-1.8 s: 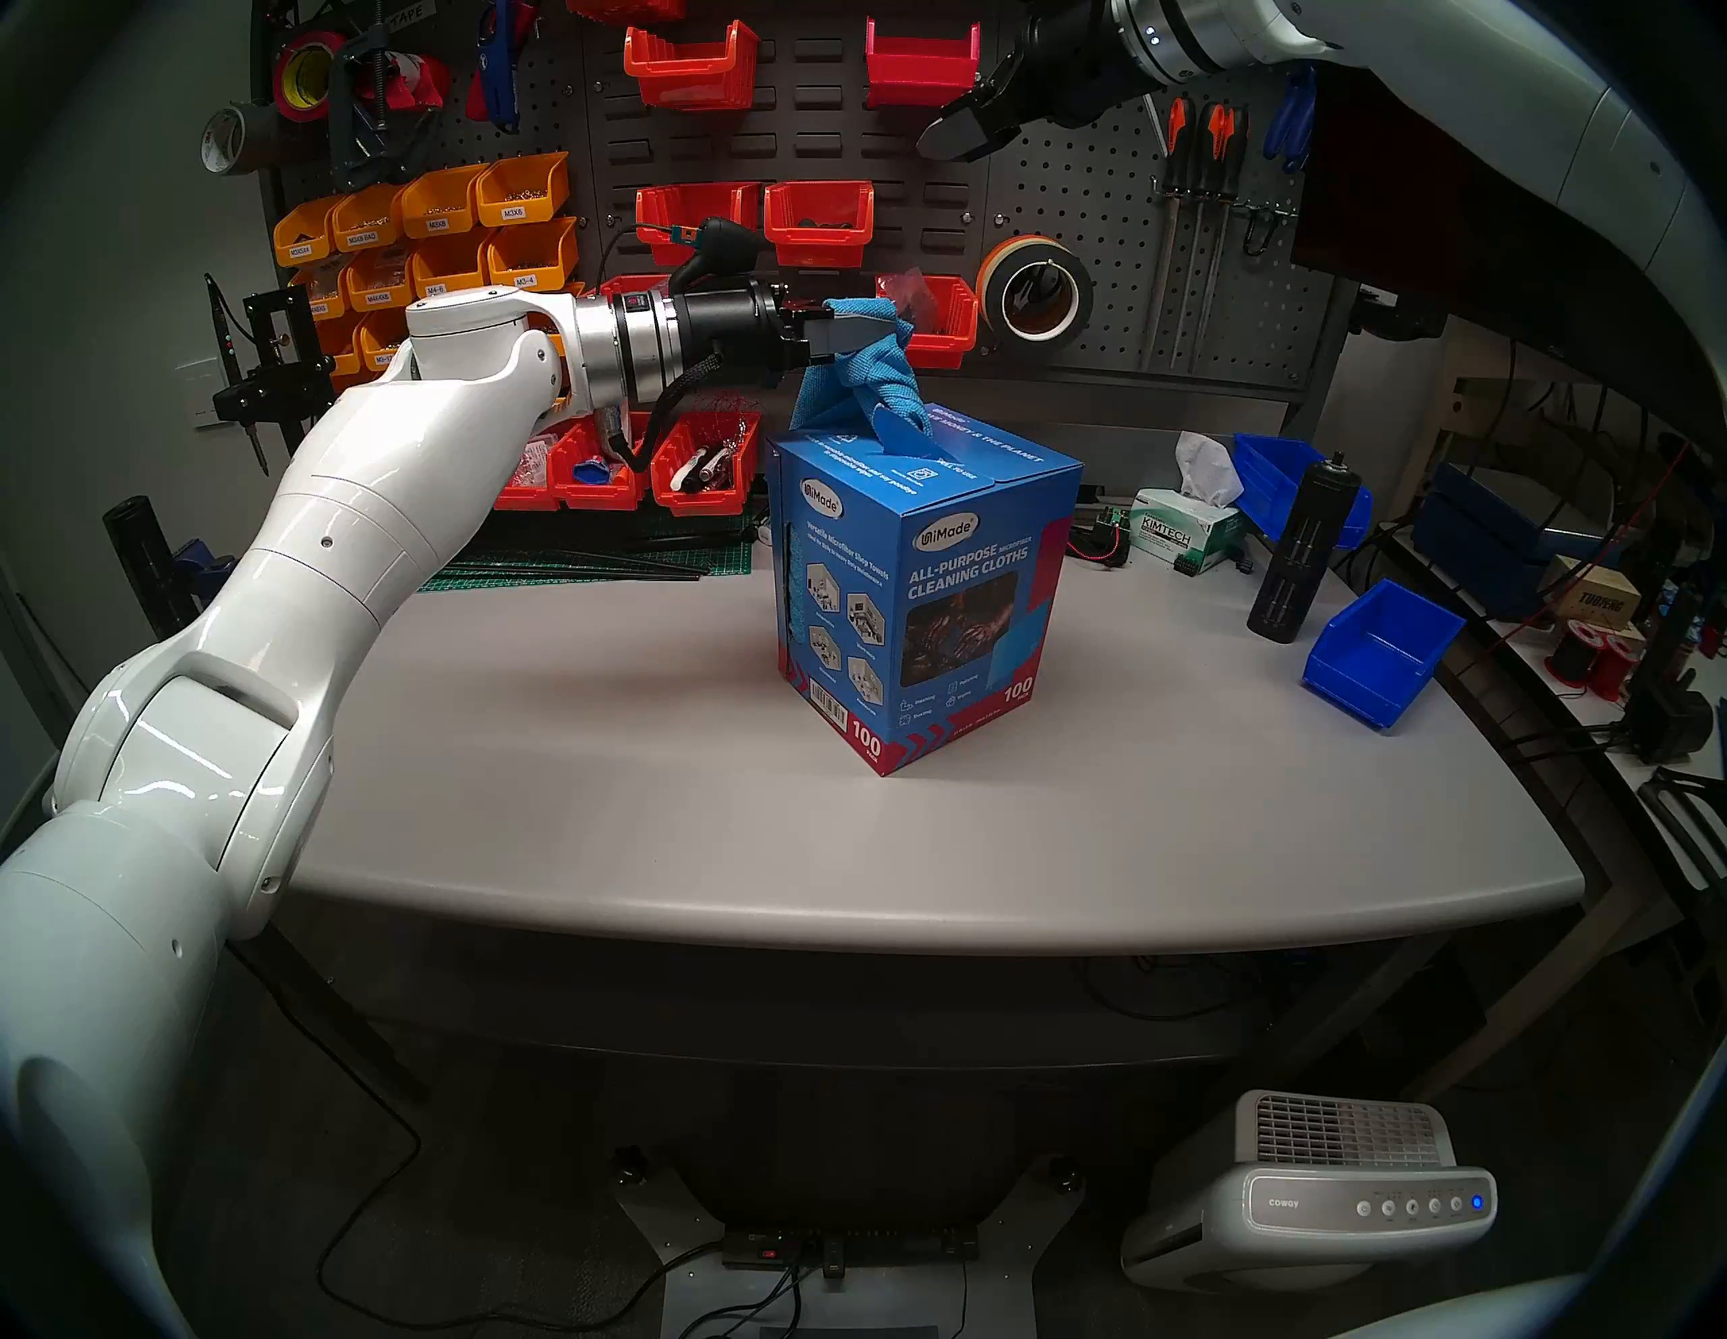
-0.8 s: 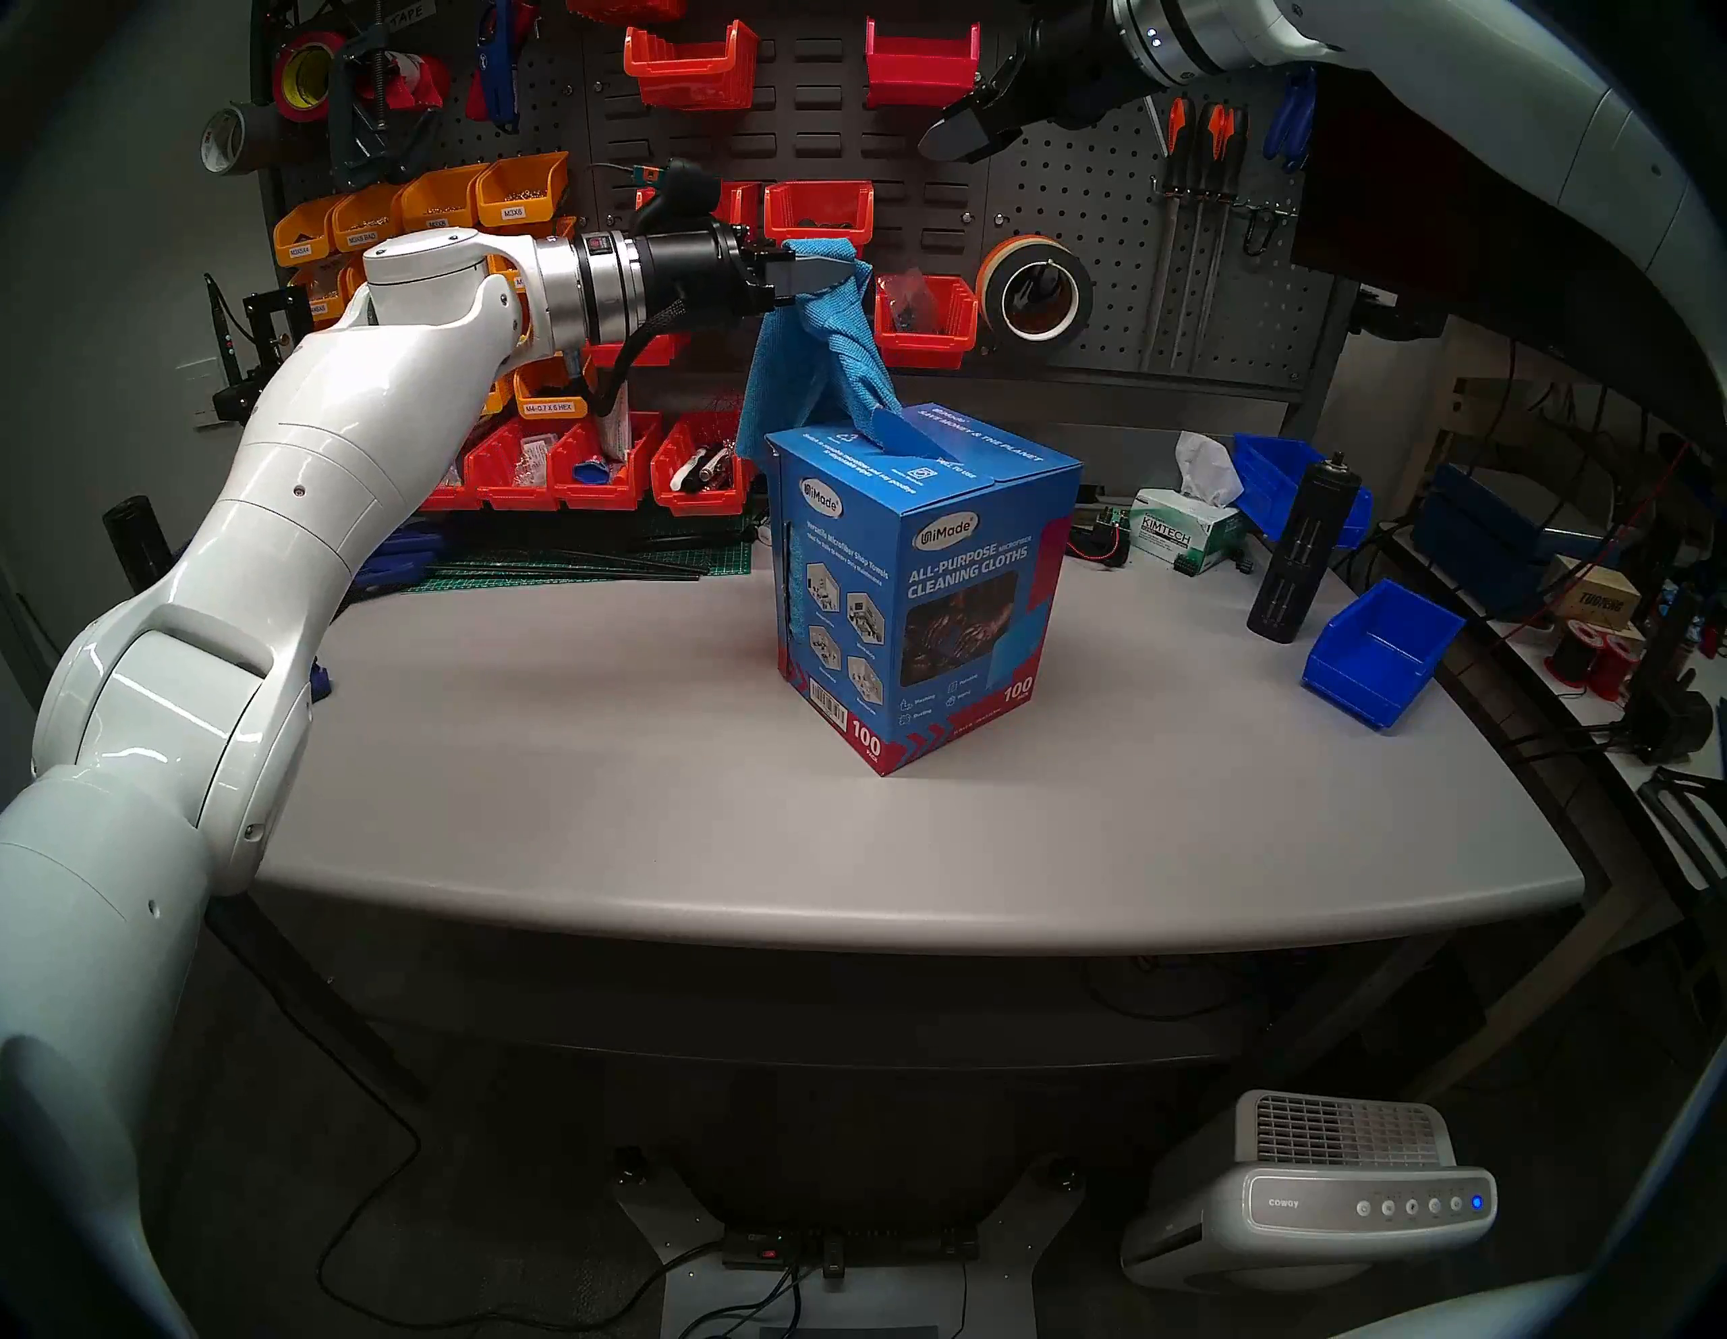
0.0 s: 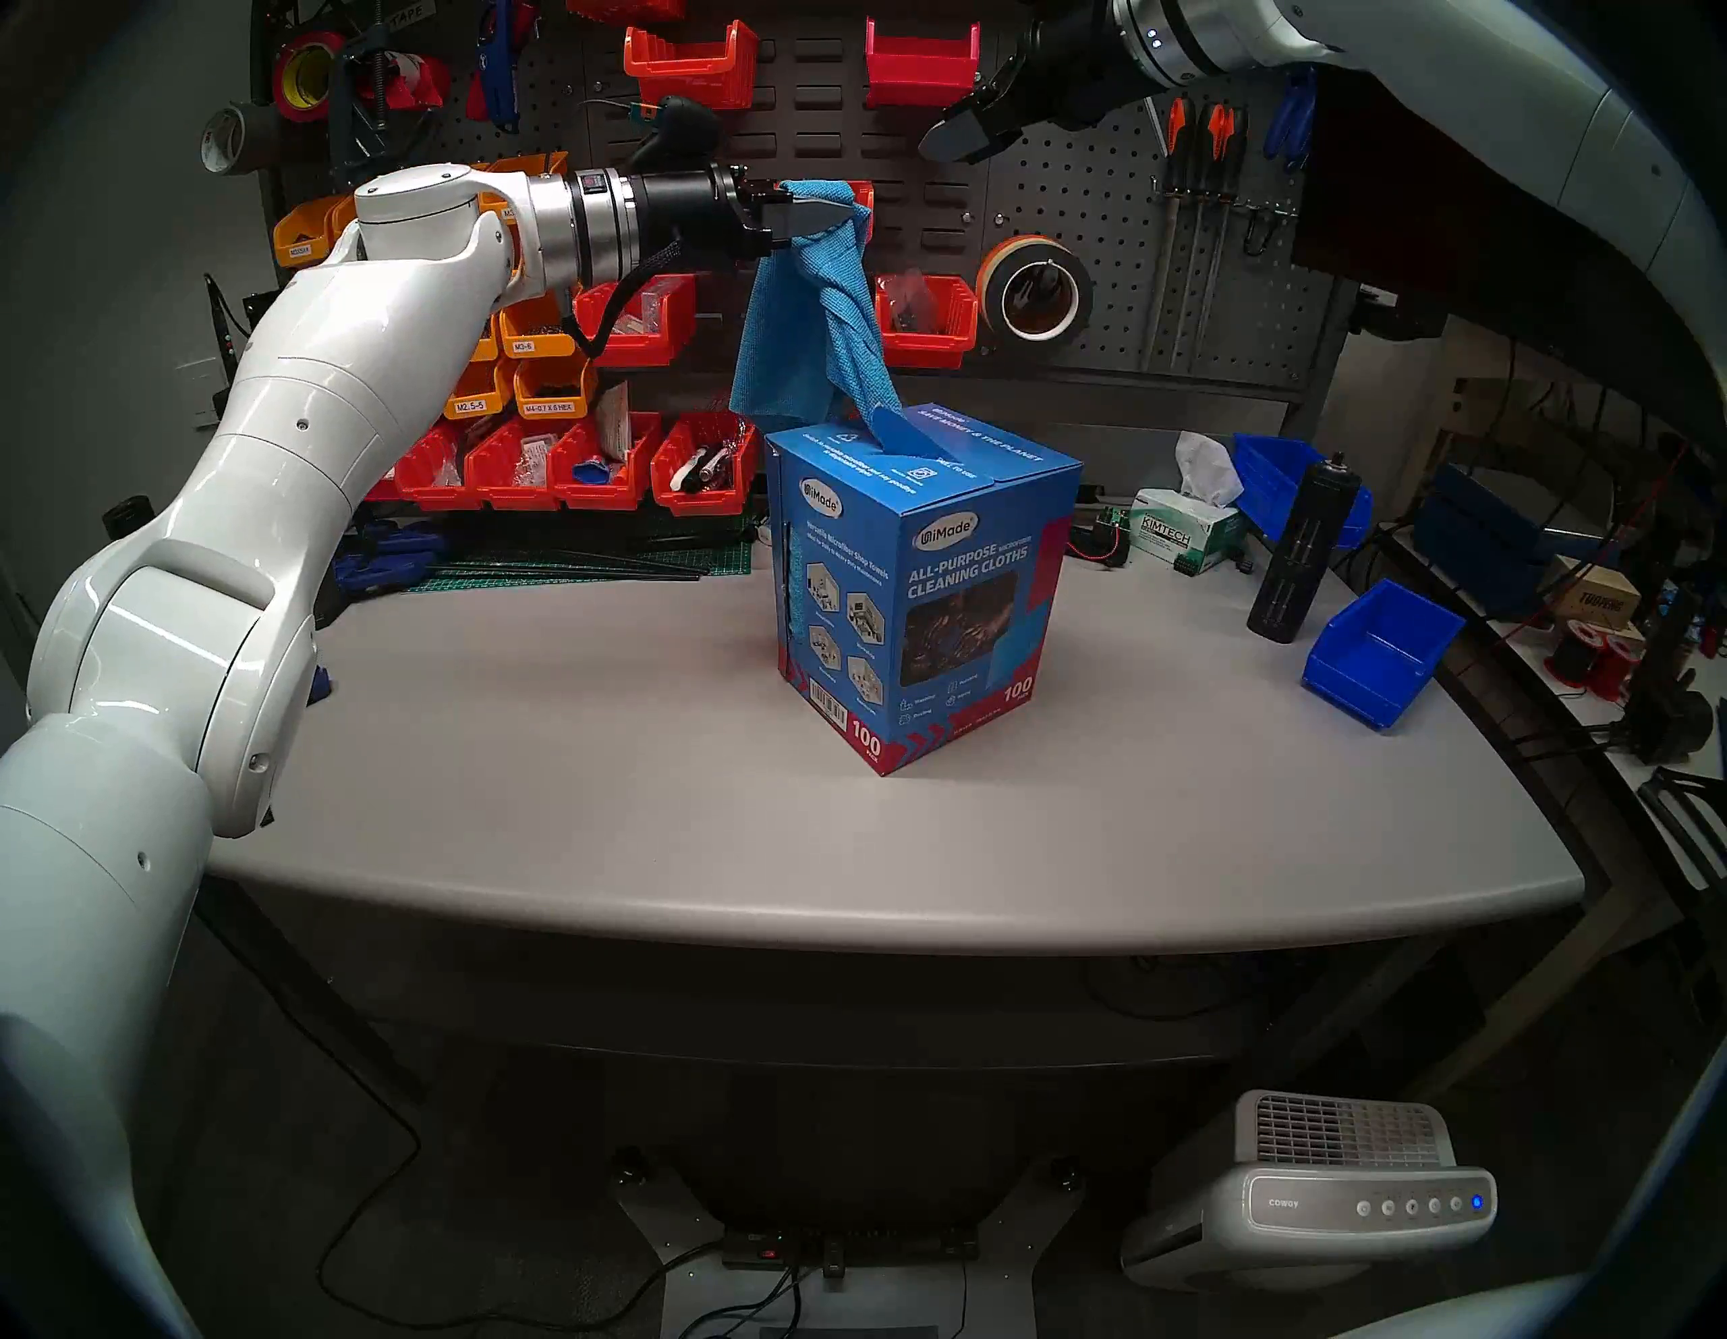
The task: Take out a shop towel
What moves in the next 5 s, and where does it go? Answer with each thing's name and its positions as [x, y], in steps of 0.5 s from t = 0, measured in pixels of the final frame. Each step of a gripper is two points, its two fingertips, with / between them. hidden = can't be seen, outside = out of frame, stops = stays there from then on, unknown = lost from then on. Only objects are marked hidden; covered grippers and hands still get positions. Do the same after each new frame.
robot's left gripper: [807, 199]/[808, 200] [801, 167]/[802, 168] stops
robot's right gripper: [1030, 79]/[974, 124] [1030, 79]/[974, 124] [1030, 79]/[974, 124] [1030, 79]/[974, 124] [1004, 89]/[951, 133] [956, 155]/[906, 201] [955, 221]/[907, 269] [950, 264]/[901, 315] [950, 228]/[897, 277] [930, 188]/[875, 238] [899, 192]/[845, 240]

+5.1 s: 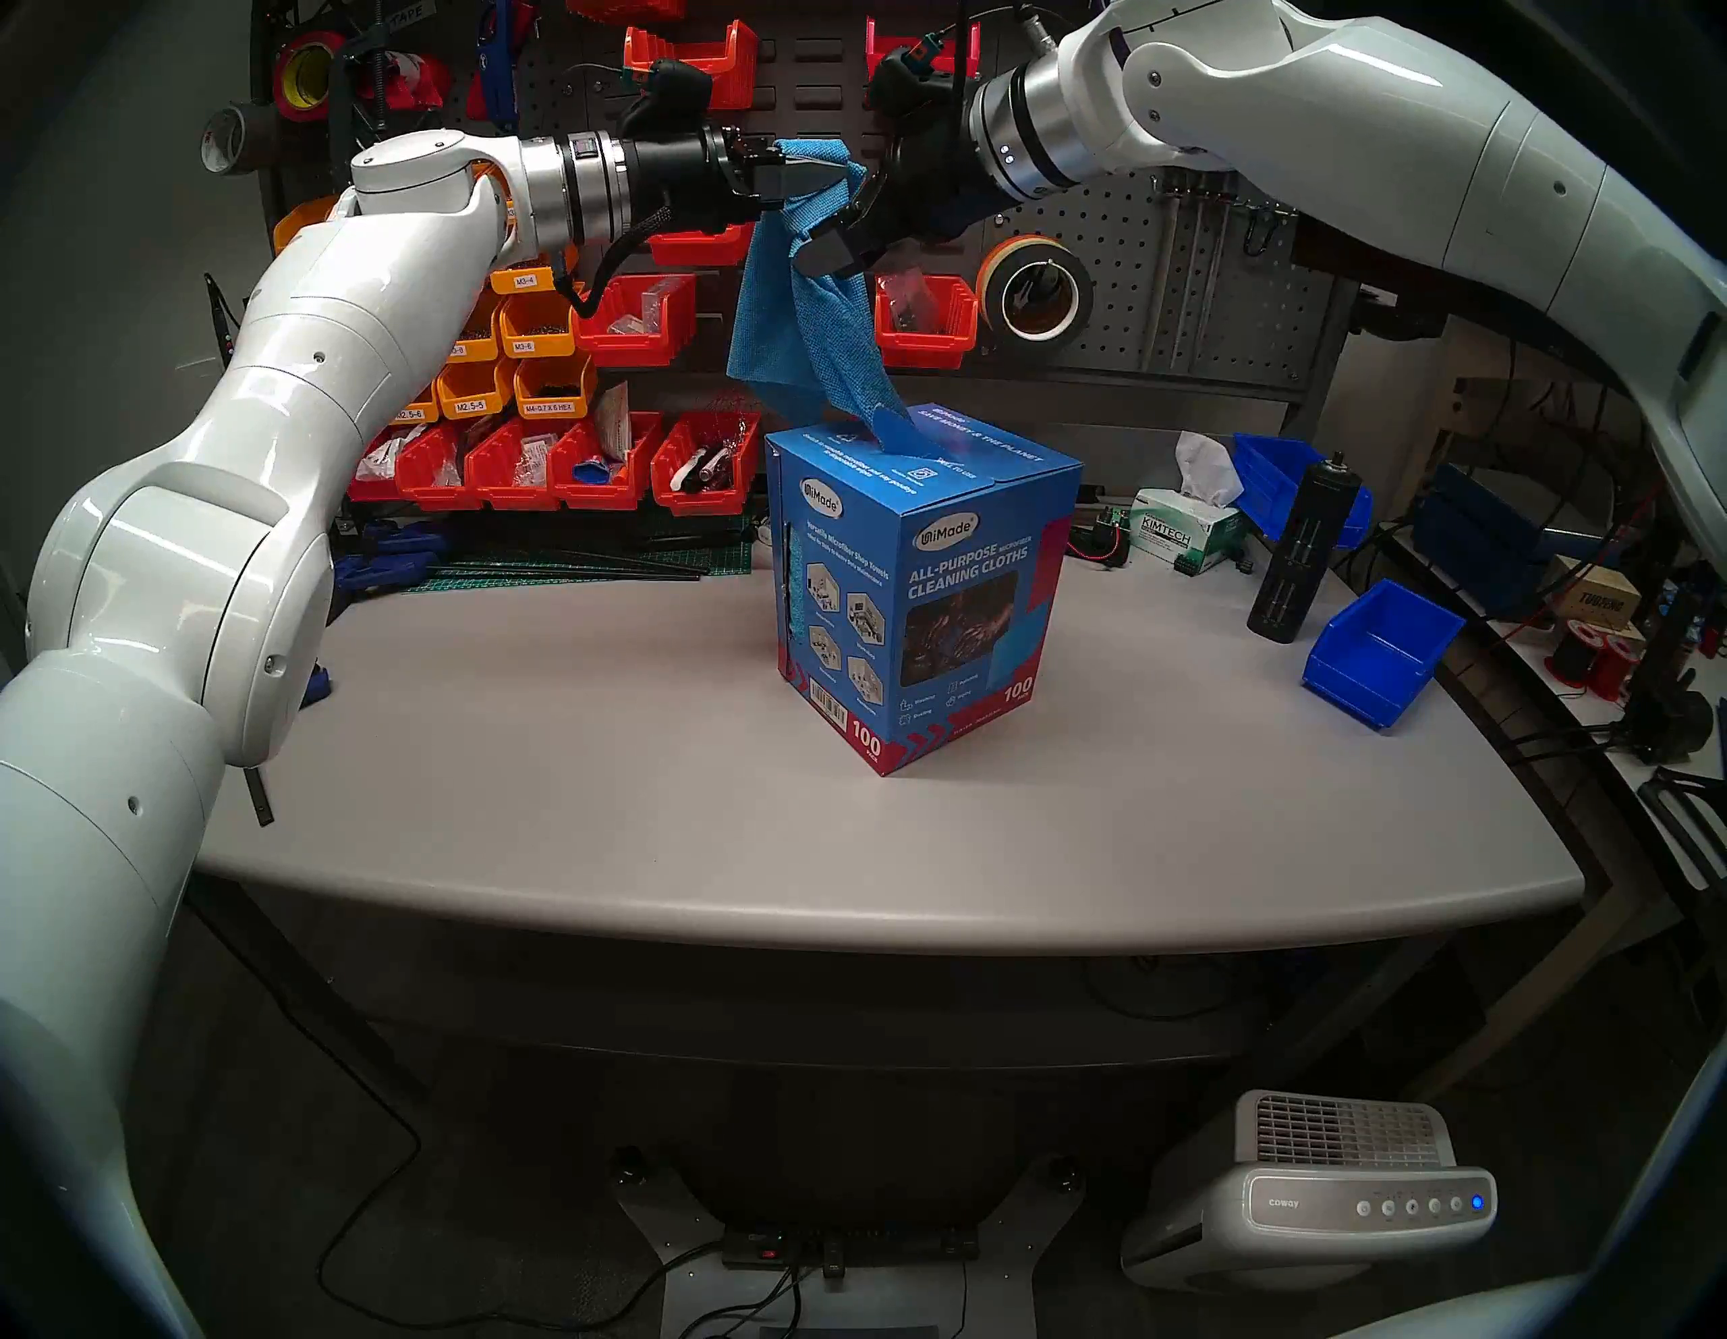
blue shop towel: [788, 273] [788, 273] [791, 273] [799, 273] [815, 275] [836, 272] [858, 270] [878, 270] [858, 271] [831, 267] [831, 267]
blue shop towel: [845, 337] [853, 337] [863, 329] [869, 327] [882, 324] [899, 322] [916, 321] [936, 321] [957, 320] [982, 323] [979, 320]
robot's right gripper: [894, 194]/[840, 242] [897, 197]/[842, 244] [886, 218]/[874, 229] [892, 222]/[890, 223] [916, 215]/[914, 216] [948, 208]/[947, 209] [973, 203]/[972, 204] [1005, 209]/[1003, 210] [1046, 227]/[1044, 228] [1076, 236]/[1075, 237] [1071, 229]/[1070, 230]

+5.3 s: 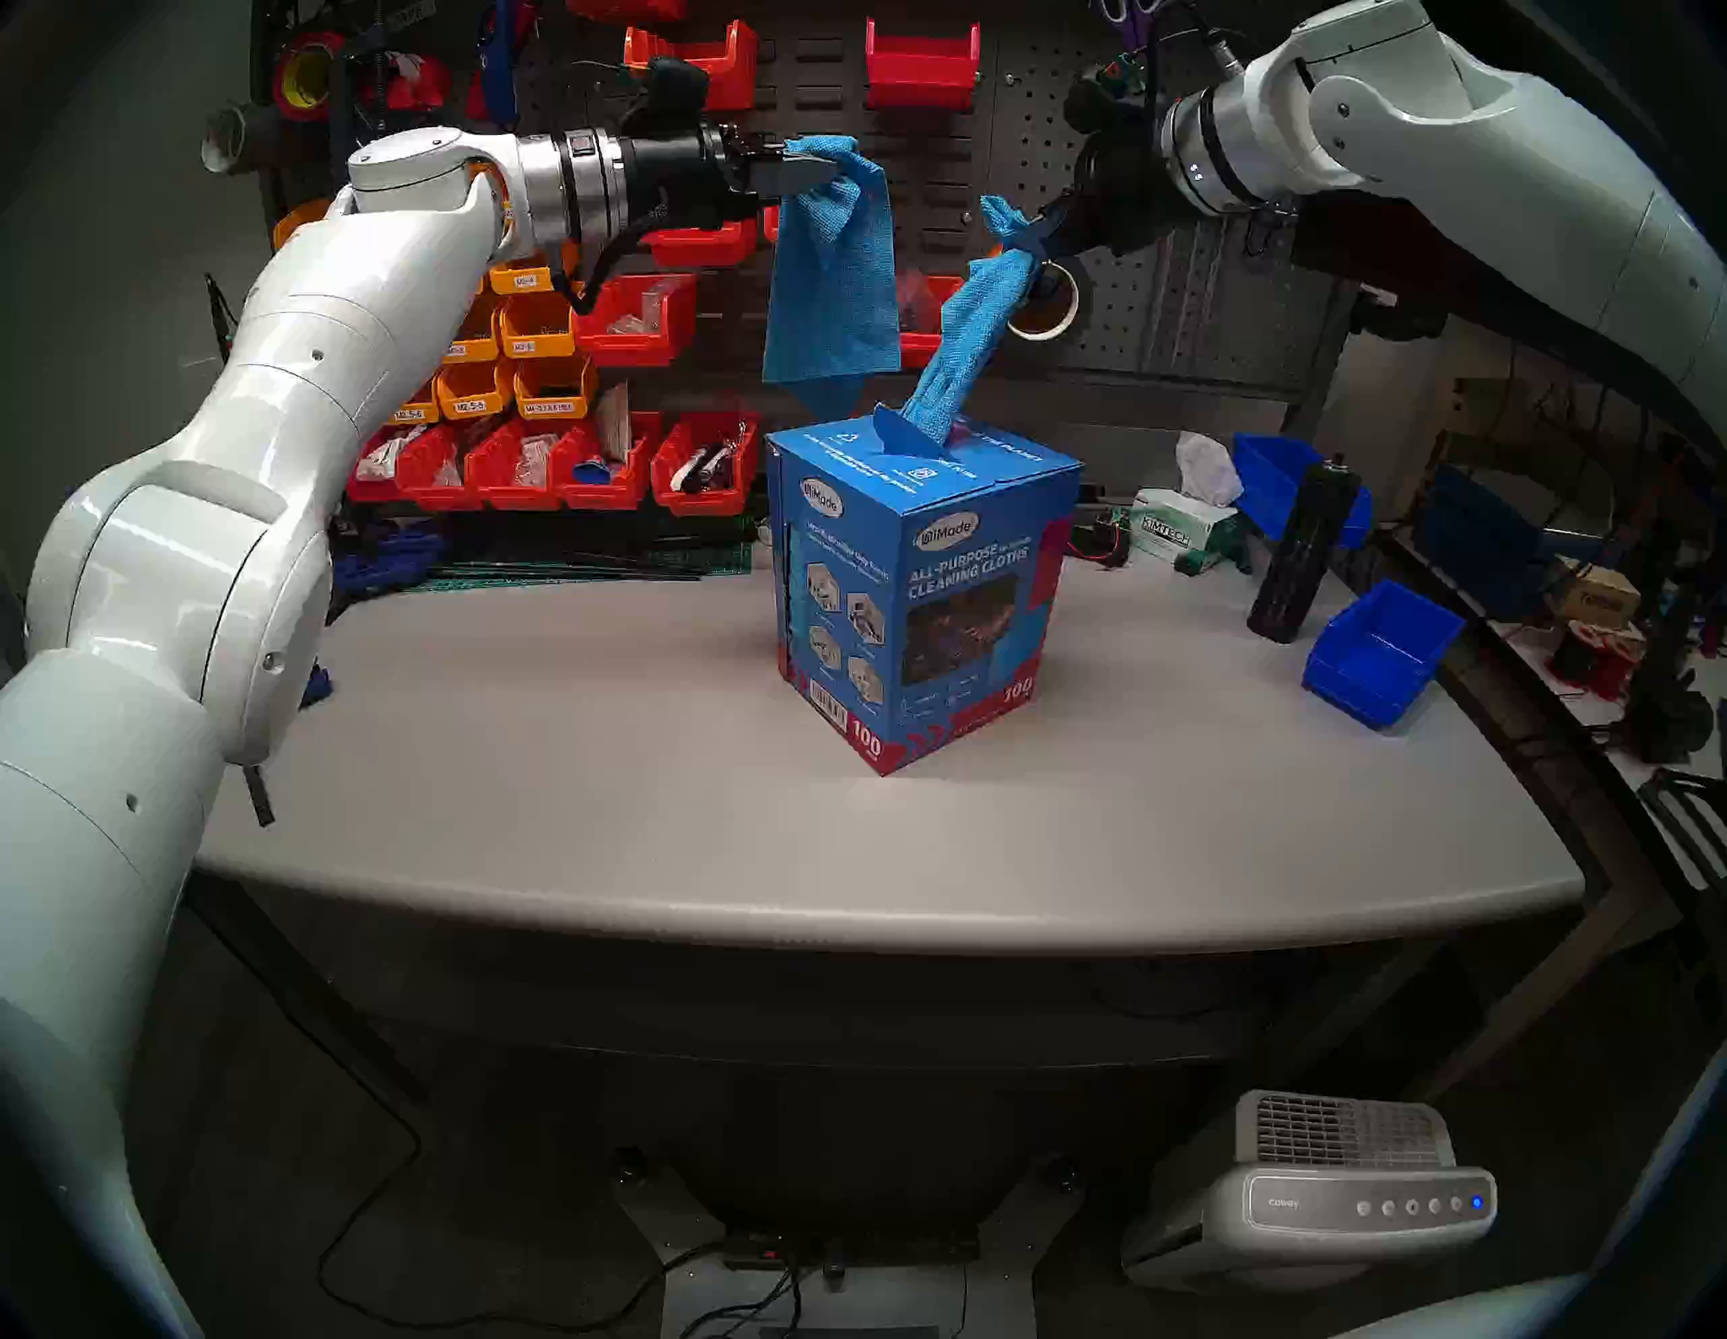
blue shop towel: [831, 267] [831, 267] [831, 267] [831, 267] [831, 267] [831, 267] [831, 267] [833, 268] [839, 269] [830, 292] [792, 346]
blue shop towel: [977, 319] [972, 406] [971, 424] stops
robot's left gripper: [798, 153]/[799, 154] [798, 153]/[800, 154] [798, 153]/[800, 154] [798, 153]/[800, 154] [798, 153]/[800, 154] [798, 153]/[800, 154] [798, 153]/[800, 154] [798, 153]/[800, 154] [802, 153]/[803, 154] [802, 162]/[803, 164] [764, 211]/[766, 213]
robot's right gripper: [1065, 221]/[1063, 222] [1079, 188]/[1021, 236] [1078, 186]/[1019, 234] [1120, 212]/[1059, 261] [1132, 239]/[1071, 288] [1163, 289]/[1099, 336] [1175, 310]/[1108, 354] [1183, 308]/[1114, 350] stops

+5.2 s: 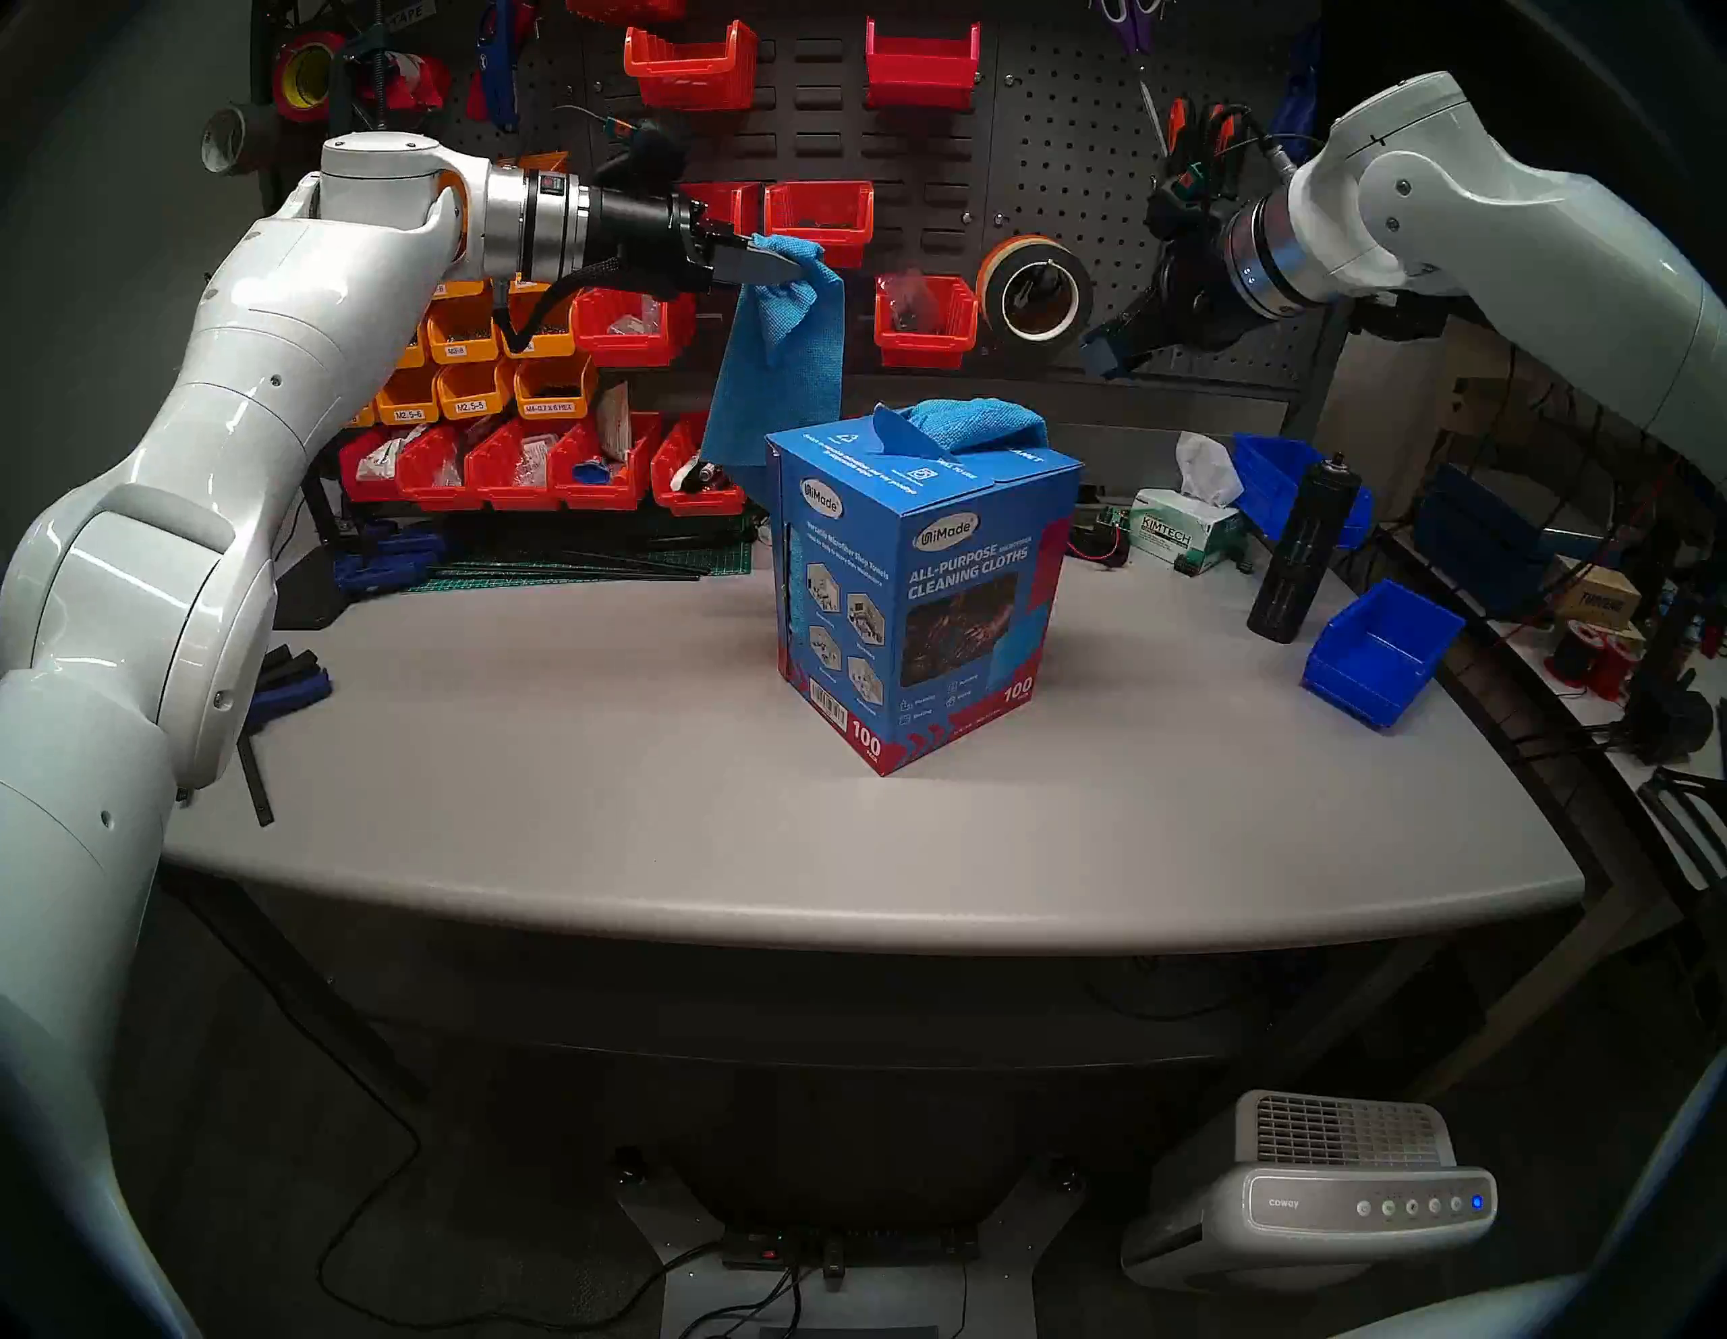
blue shop towel: [777, 367] [745, 472] [699, 520] [701, 544] [739, 616] stops
robot's left gripper: [761, 247]/[762, 248] [743, 360]/[744, 362] [701, 422]/[701, 424] [700, 428]/[700, 430] [707, 408]/[708, 461] [719, 402]/[720, 454] [732, 362]/[746, 402] [769, 301]/[799, 319] [796, 277]/[827, 280] [830, 272]/[859, 273] [837, 274]/[873, 275]

